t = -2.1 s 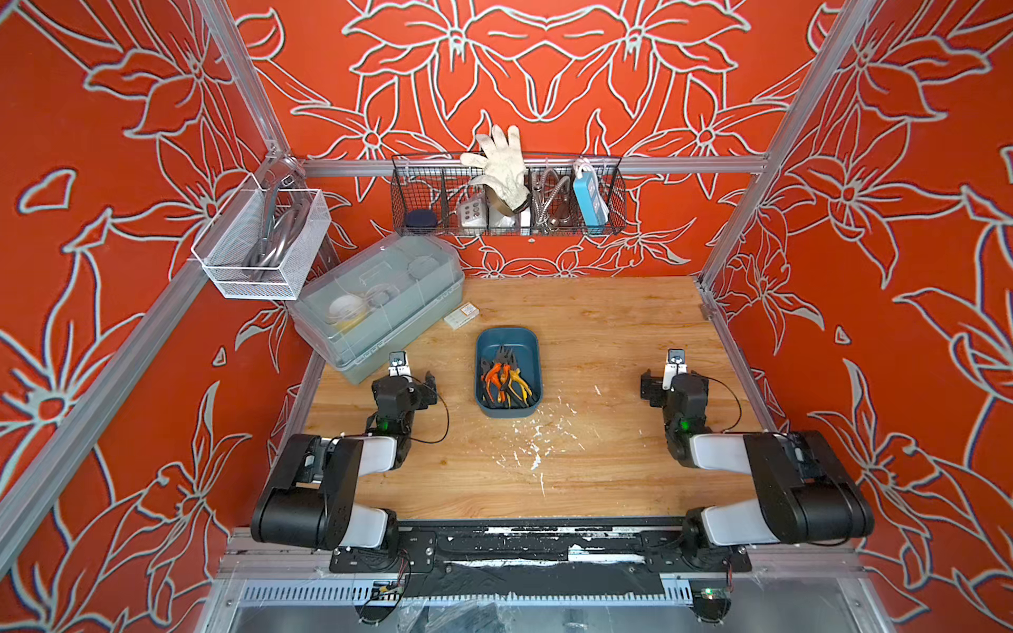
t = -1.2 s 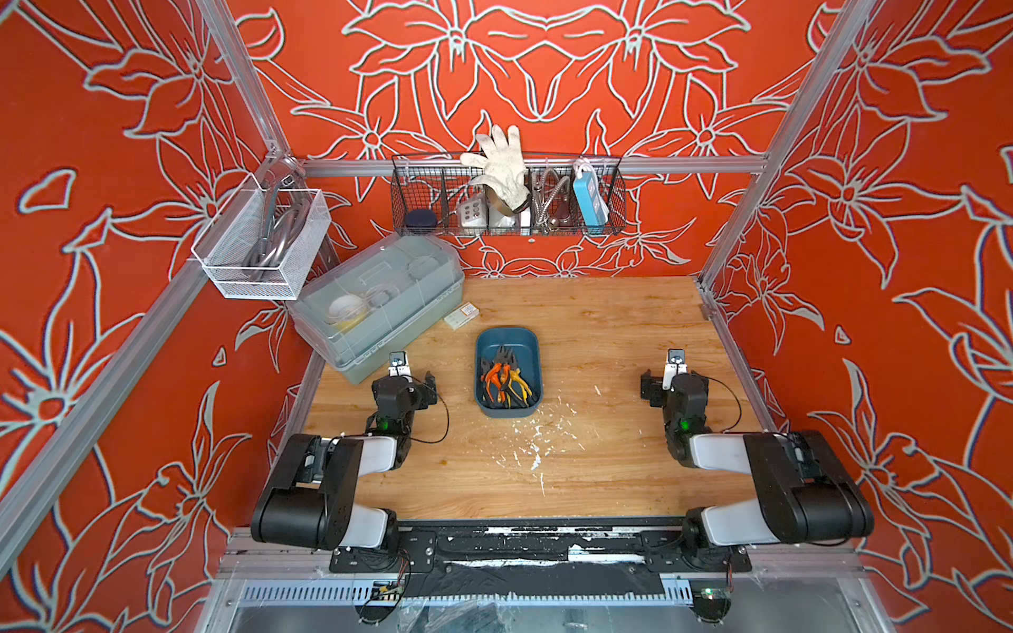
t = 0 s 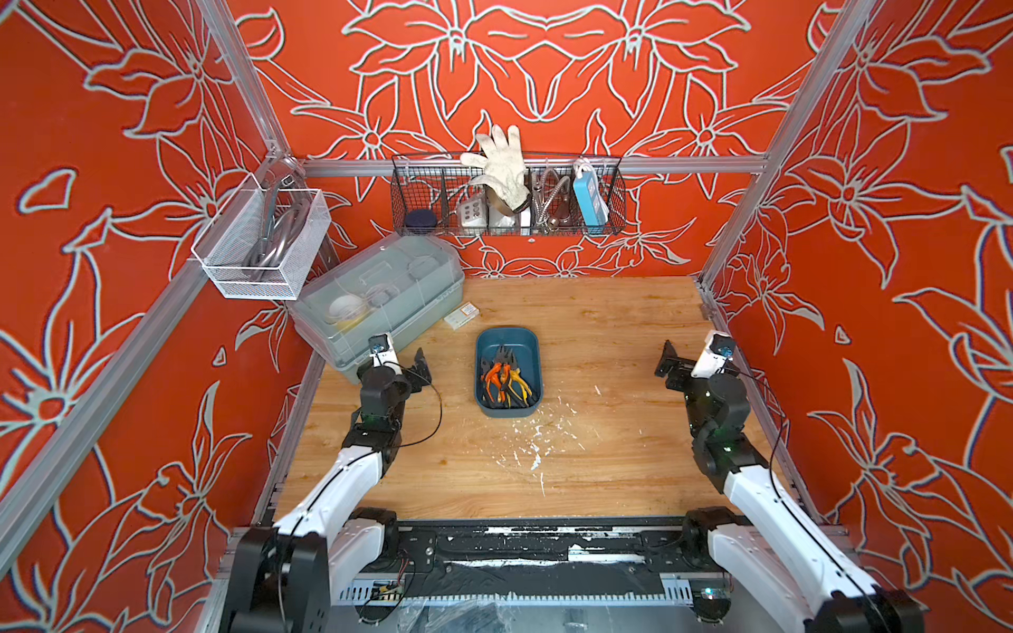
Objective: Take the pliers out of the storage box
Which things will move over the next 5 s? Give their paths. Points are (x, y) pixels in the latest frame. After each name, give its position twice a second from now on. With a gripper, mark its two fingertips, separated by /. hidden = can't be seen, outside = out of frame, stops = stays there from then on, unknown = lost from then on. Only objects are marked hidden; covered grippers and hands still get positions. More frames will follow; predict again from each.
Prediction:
robot's left gripper: (381, 358)/(421, 351) (435, 376)/(465, 372) (448, 378)/(474, 363) (488, 362)/(514, 357) (489, 366)/(511, 365) (488, 373)/(503, 373) (483, 374)/(505, 376) (487, 378)/(499, 379) (490, 380)/(494, 380) (489, 386)/(493, 385) (500, 399)/(503, 399)
robot's right gripper: (668, 342)/(713, 352) (625, 371)/(660, 386) (614, 375)/(651, 386) (589, 379)/(625, 381) (583, 382)/(617, 382) (578, 383)/(612, 383) (576, 384)/(609, 384) (574, 384)/(606, 383) (573, 384)/(606, 383) (575, 381)/(607, 381) (551, 380)/(574, 388)

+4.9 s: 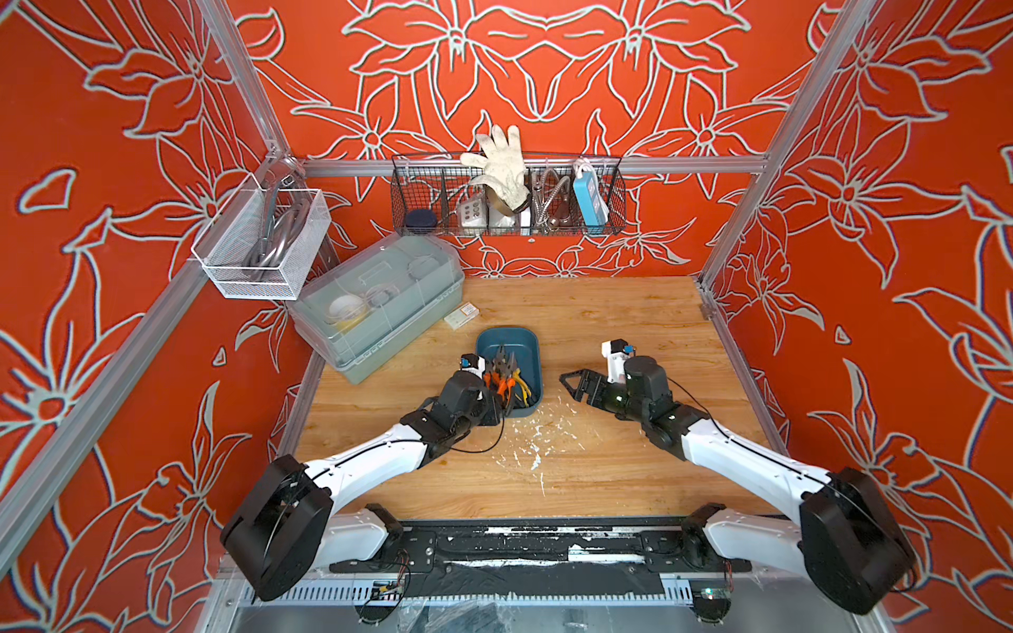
orange long-nose pliers: (500, 383) (506, 385) (506, 385) (516, 391) (584, 353) (556, 348) (561, 347) stops
robot's left gripper: (496, 398)/(500, 398) (502, 396)/(506, 396) (500, 394)/(504, 394) (480, 389)/(505, 388) (462, 388)/(489, 381) (458, 387)/(486, 379) (459, 387)/(487, 380) (463, 386)/(491, 379) (471, 385)/(500, 380) (494, 384)/(518, 384) (482, 387)/(501, 388)
robot's right gripper: (561, 378)/(583, 386) (517, 375)/(535, 382) (499, 376)/(508, 380) (511, 380)/(517, 381) (577, 341)/(585, 342) (548, 342)/(555, 343) (552, 344)/(561, 346) (557, 344)/(572, 348) (585, 375)/(607, 379) (576, 377)/(598, 380) (576, 376)/(597, 378)

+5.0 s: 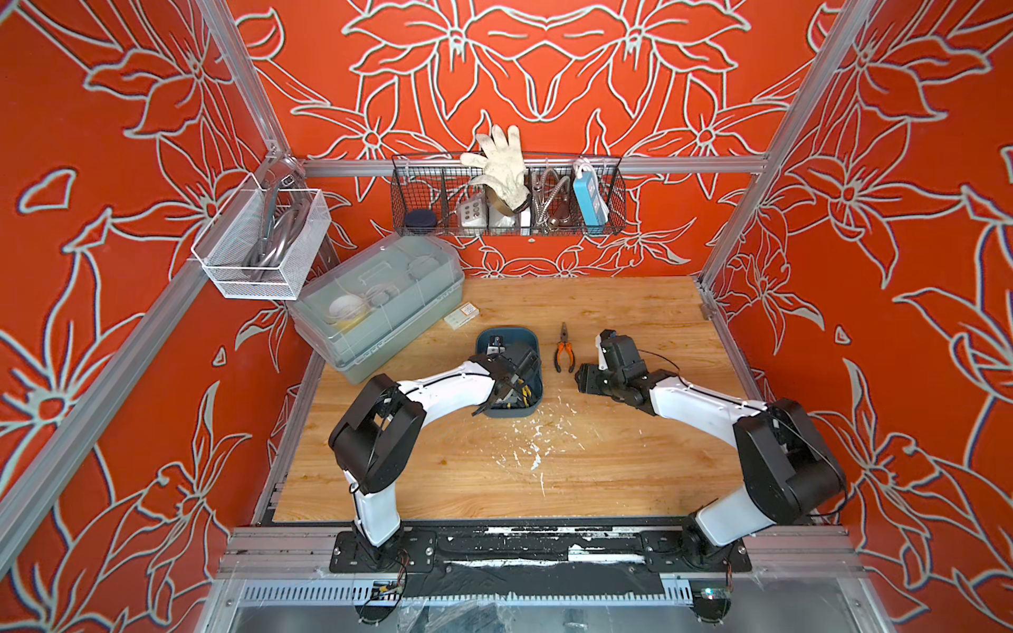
orange and black pliers: (505, 378) (505, 378) (504, 380) (503, 383) (506, 384) (519, 389) (524, 396) (526, 396) (527, 397) (539, 396) (569, 390)
robot's left gripper: (483, 387)/(502, 388) (483, 391)/(499, 391) (487, 393)/(492, 393) (483, 391)/(488, 391) (493, 396)/(497, 396) (511, 401)/(515, 401) (518, 406)/(522, 406) (519, 404)/(523, 405) (516, 405)/(521, 405) (492, 389)/(514, 388) (490, 389)/(513, 387)
robot's right gripper: (576, 376)/(598, 378) (576, 376)/(597, 379) (576, 376)/(597, 379) (575, 376)/(595, 378) (575, 375)/(595, 377) (549, 376)/(568, 374) (528, 388)/(543, 386) (520, 391)/(530, 389) (517, 391)/(522, 390) (520, 394)/(524, 393) (556, 381)/(562, 380)

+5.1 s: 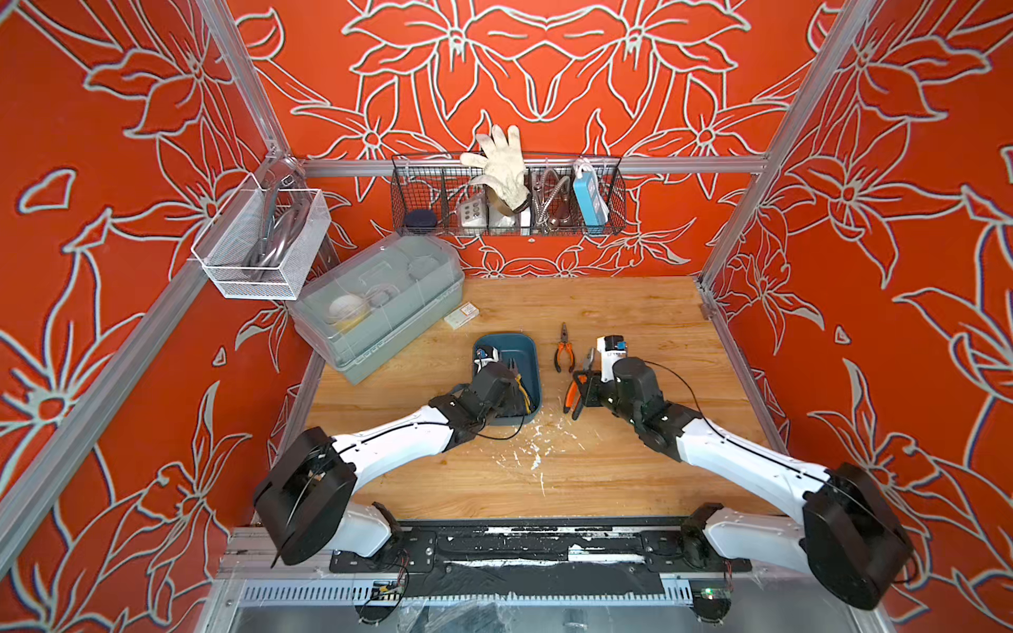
orange and black pliers: (578, 388) (616, 396) (606, 386) (590, 350) stops
robot's right gripper: (575, 373)/(583, 373) (618, 379)/(627, 381) (605, 371)/(613, 372) (588, 339)/(595, 339) (583, 336)/(590, 337) (581, 338)/(589, 340) (578, 337)/(594, 341) (579, 337)/(596, 341) (579, 338)/(598, 342) (580, 338)/(600, 343) (586, 345)/(609, 351)

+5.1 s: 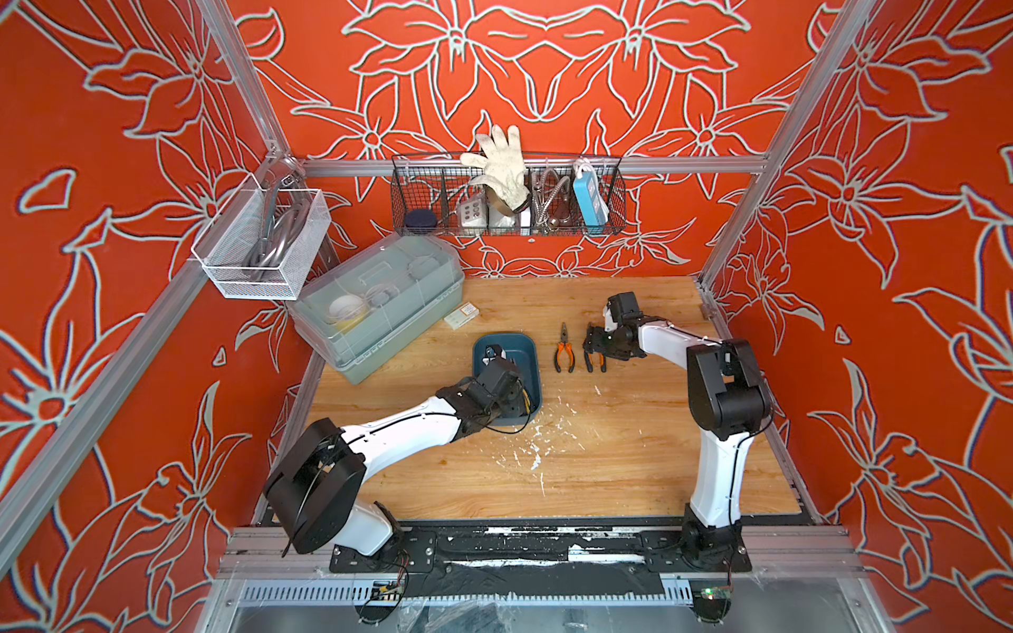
robot's left gripper: (499, 395)/(520, 394) (499, 395)/(521, 395) (503, 394)/(524, 393) (502, 401)/(521, 400) (508, 405)/(519, 404) (507, 404)/(513, 404) (500, 402)/(506, 401) (508, 401)/(513, 401) (516, 404)/(521, 404) stops
robot's right gripper: (584, 346)/(607, 351) (581, 348)/(603, 353) (592, 375)/(617, 378) (582, 369)/(608, 371) (580, 371)/(606, 372) (576, 375)/(601, 377) (574, 374)/(598, 376) (557, 376)/(578, 376) (531, 386)/(548, 384) (525, 386)/(538, 383) (525, 385)/(530, 384)

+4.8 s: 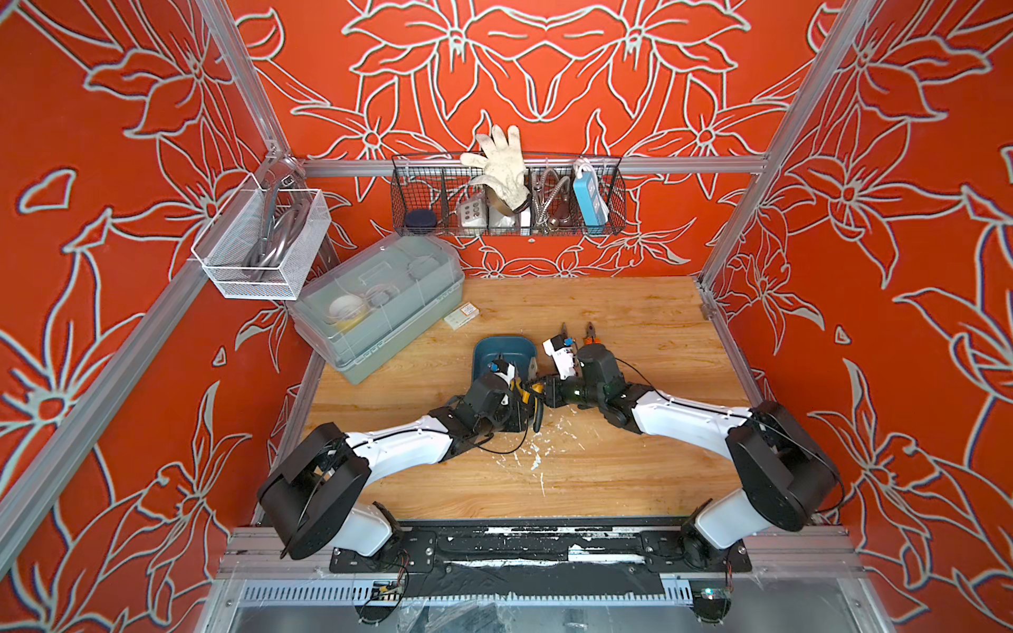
yellow and black pliers: (530, 396) (552, 391) (592, 381) (621, 370) (625, 358) (628, 357) (622, 349) stops
robot's left gripper: (525, 410)/(531, 410) (474, 384)/(501, 376) (419, 405)/(439, 385) (429, 404)/(447, 385) (436, 400)/(454, 382) stops
robot's right gripper: (526, 387)/(531, 386) (538, 385)/(544, 384) (585, 366)/(593, 366) (628, 351)/(636, 354) (625, 348)/(633, 351) (625, 347)/(632, 349) (619, 340)/(626, 342) (611, 336)/(617, 338) (607, 336)/(621, 341) (611, 337)/(629, 343) (616, 327)/(636, 334)

